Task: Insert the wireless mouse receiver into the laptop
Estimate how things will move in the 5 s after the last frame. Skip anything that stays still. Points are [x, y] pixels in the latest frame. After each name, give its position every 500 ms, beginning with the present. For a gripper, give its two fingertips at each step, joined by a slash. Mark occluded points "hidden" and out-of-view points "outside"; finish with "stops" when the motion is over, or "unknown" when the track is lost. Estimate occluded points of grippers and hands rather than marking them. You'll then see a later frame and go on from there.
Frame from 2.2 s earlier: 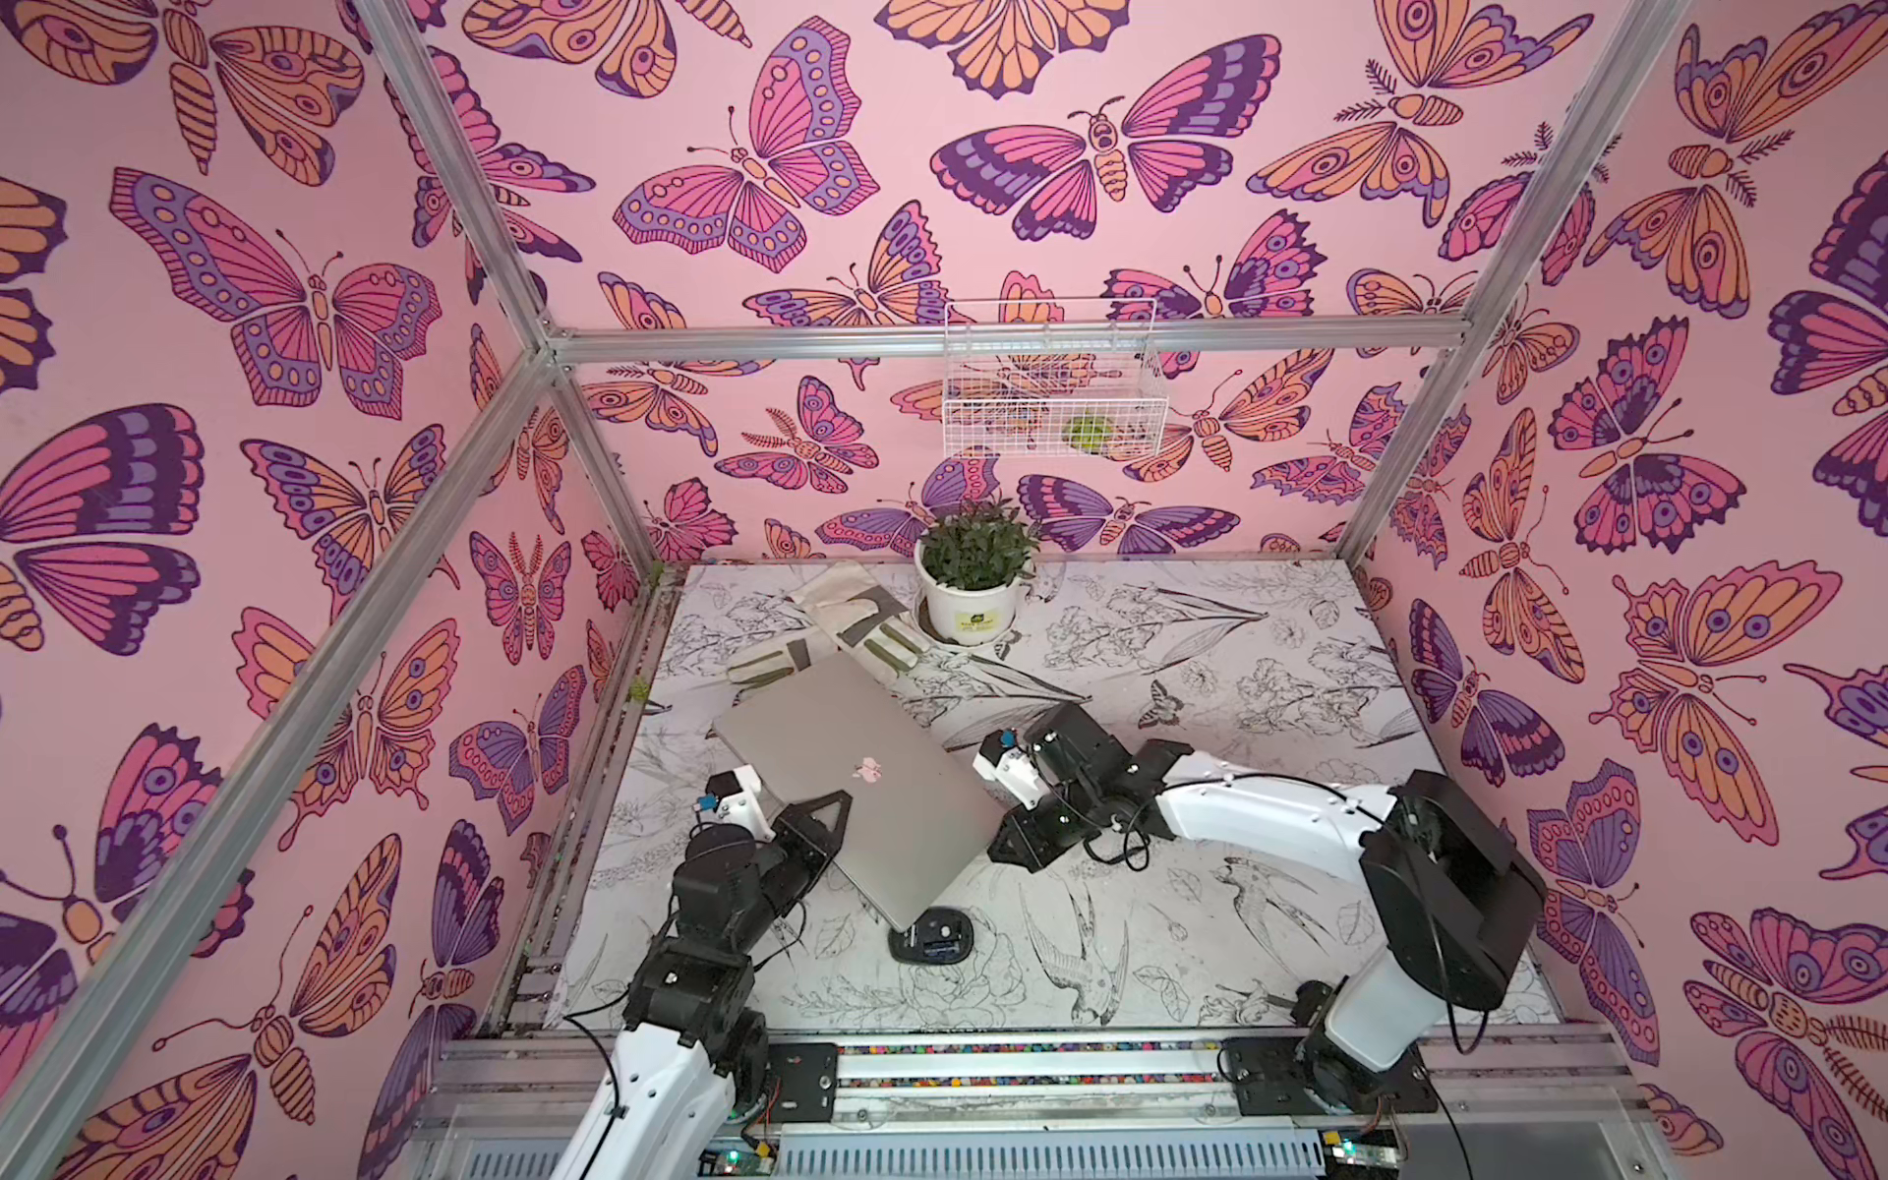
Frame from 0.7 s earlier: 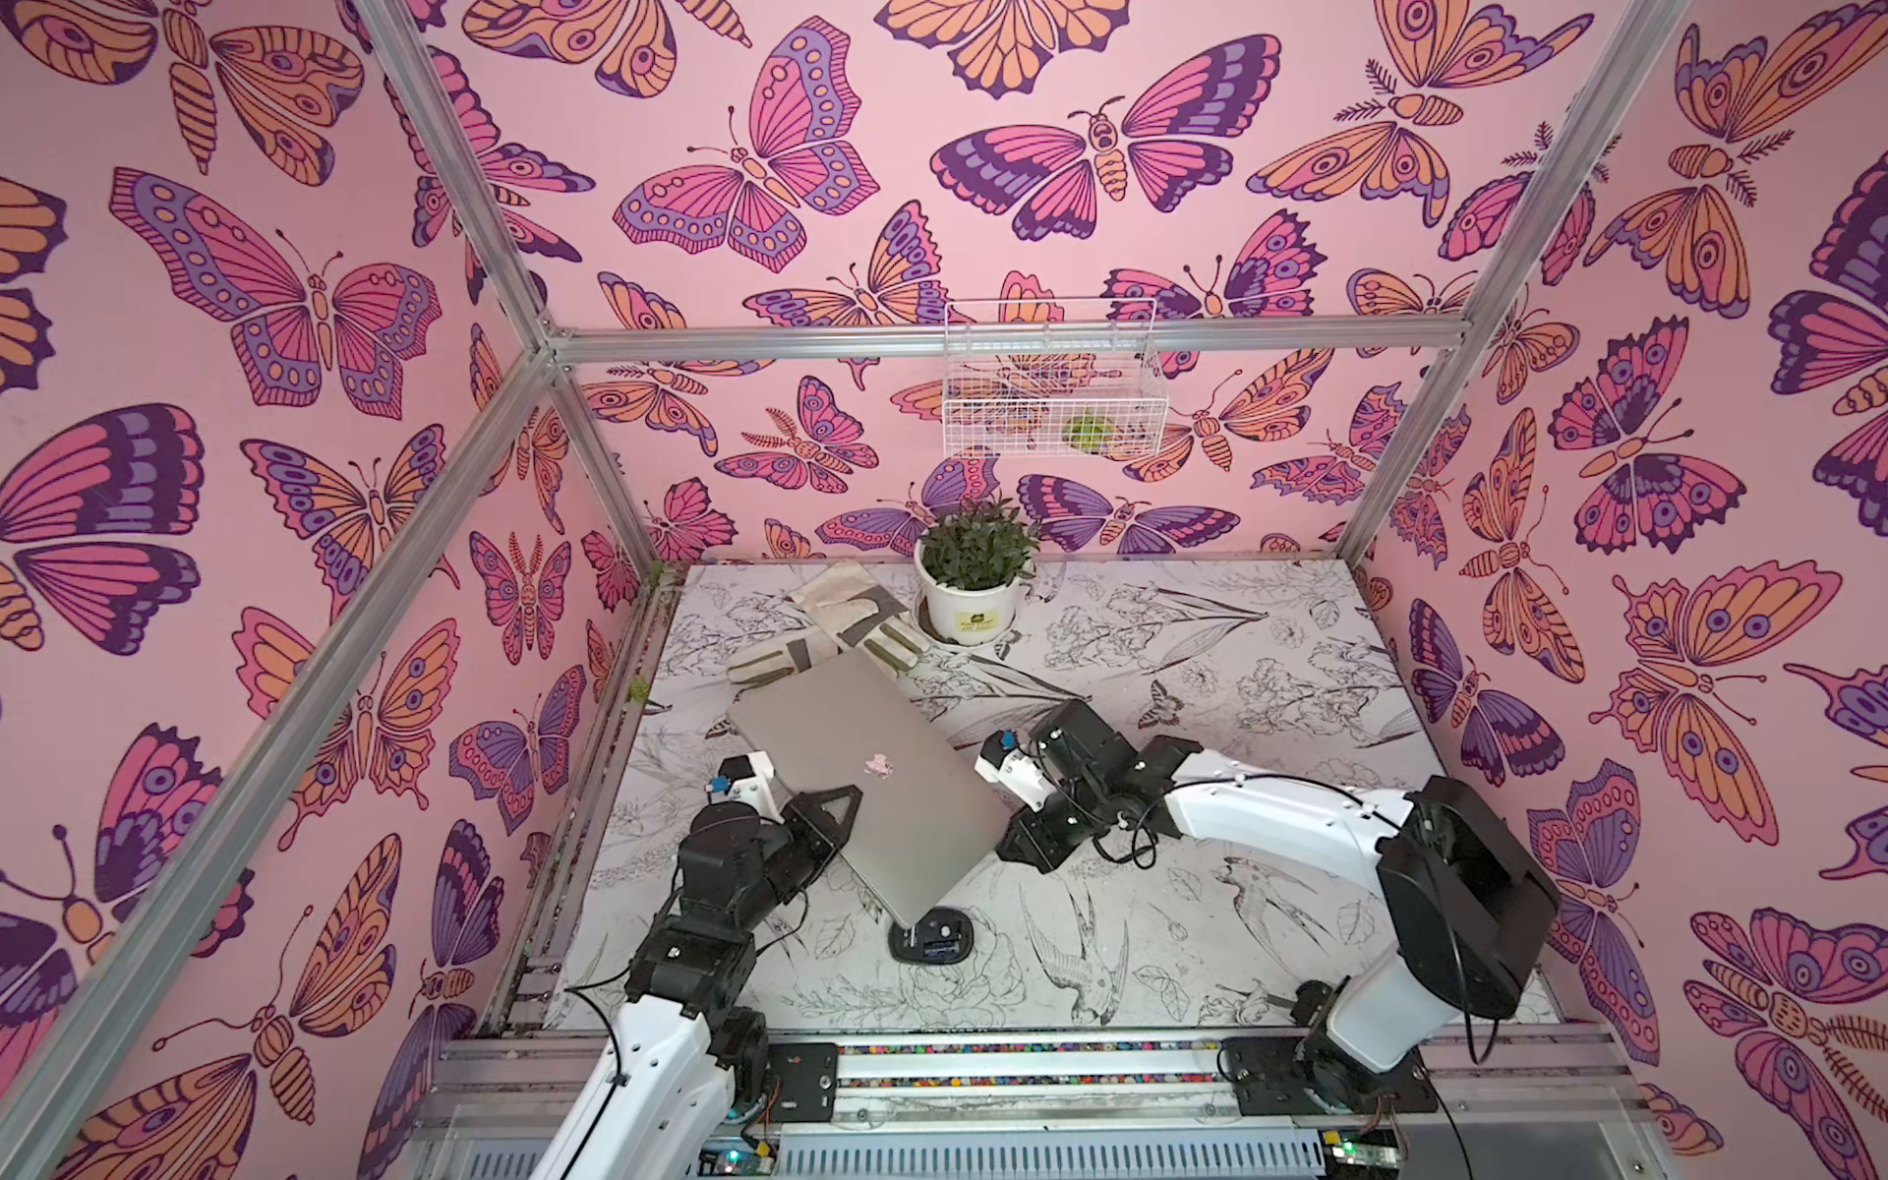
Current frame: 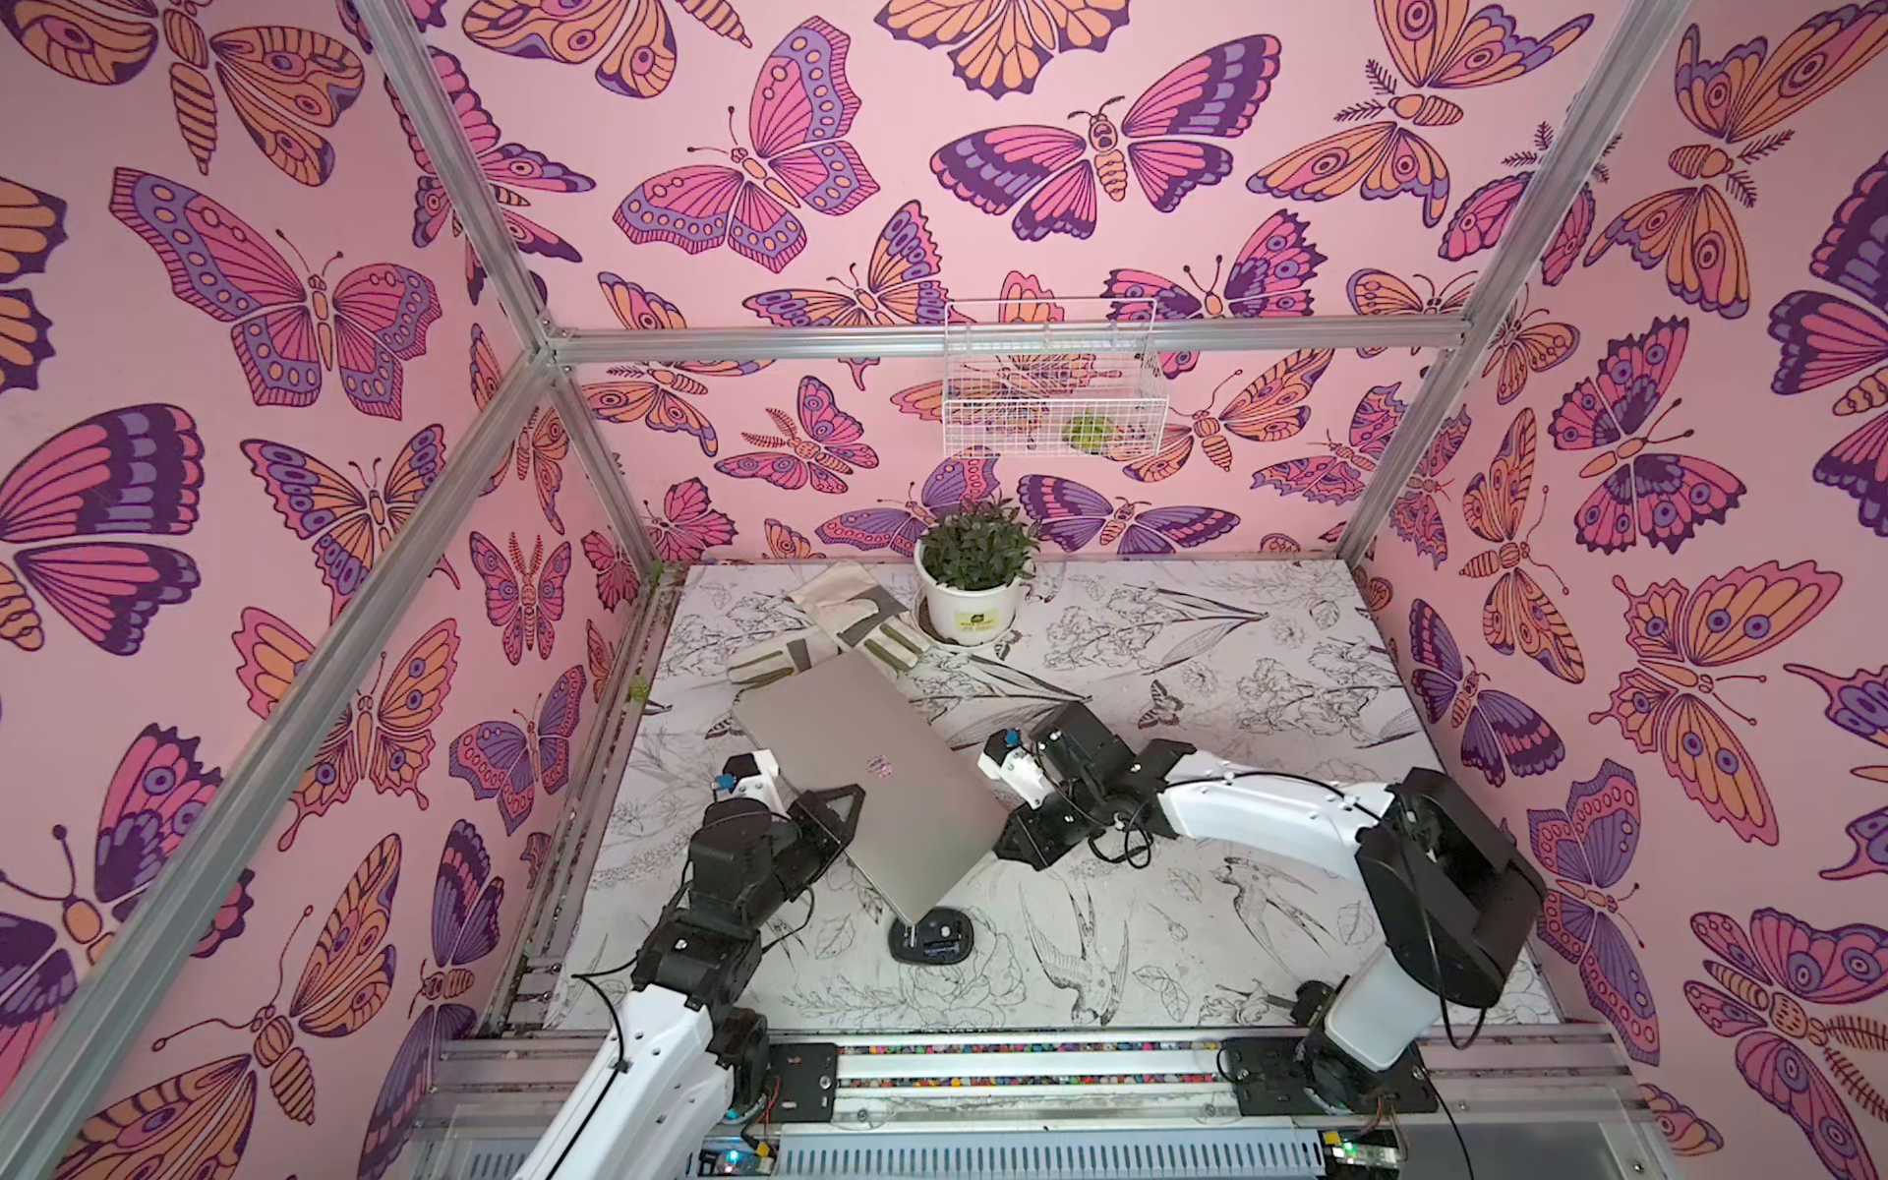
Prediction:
silver laptop: [876, 773] [873, 776] [900, 800] [903, 808] [884, 800] [869, 787] [867, 791] [865, 791] stops
small black USB receiver: hidden hidden [1021, 903] [1017, 899] [1005, 871] [998, 845] [994, 844] [992, 844] [990, 836] [989, 826] [988, 816]
robot's left gripper: [858, 797]/[862, 791] [856, 796]/[861, 790] [859, 793]/[864, 787] [882, 828]/[887, 822] [861, 818]/[865, 811] [849, 807]/[853, 800] stops
robot's right gripper: [997, 850]/[1003, 845] [993, 843]/[1001, 840] [988, 824]/[997, 821] [969, 788]/[984, 782] [1032, 775]/[1051, 778] [1051, 837]/[1066, 857] [1018, 814]/[1027, 838] [994, 830]/[1001, 849] [989, 837]/[991, 843] [989, 834]/[991, 839] [992, 820]/[993, 824]

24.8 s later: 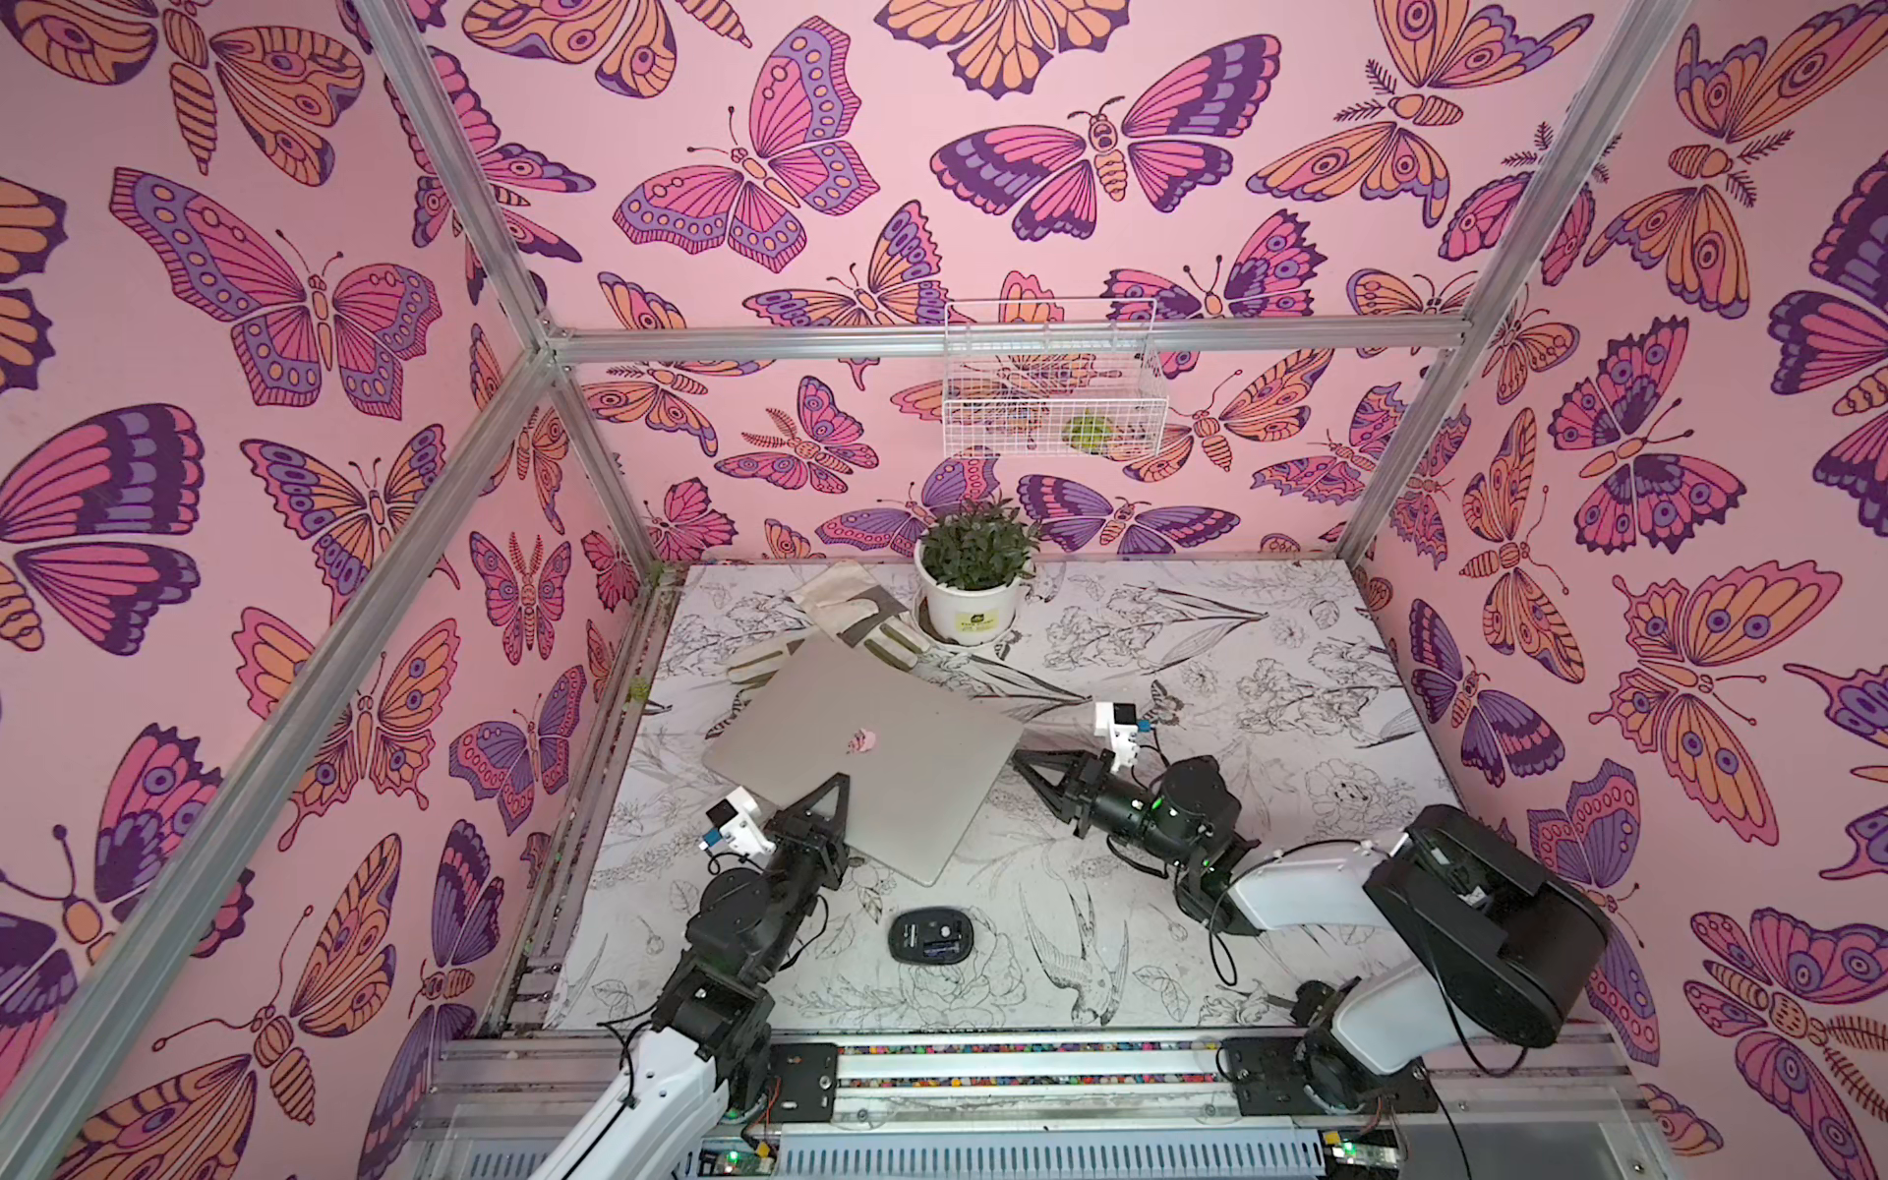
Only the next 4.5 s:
small black USB receiver: [1012, 758] [1012, 758] [1009, 758] [1003, 746] [999, 736] [997, 725] [1000, 723] [1005, 720] [1000, 708] hidden
robot's right gripper: [1015, 757]/[1015, 760] [1016, 755]/[1016, 758] [1014, 756]/[1014, 758] [1006, 746]/[1006, 749] [1003, 739]/[1003, 742] [1001, 722]/[1000, 725] [1001, 725]/[1001, 728] [1008, 722]/[1007, 725] [999, 707]/[998, 710] [997, 704]/[994, 718]

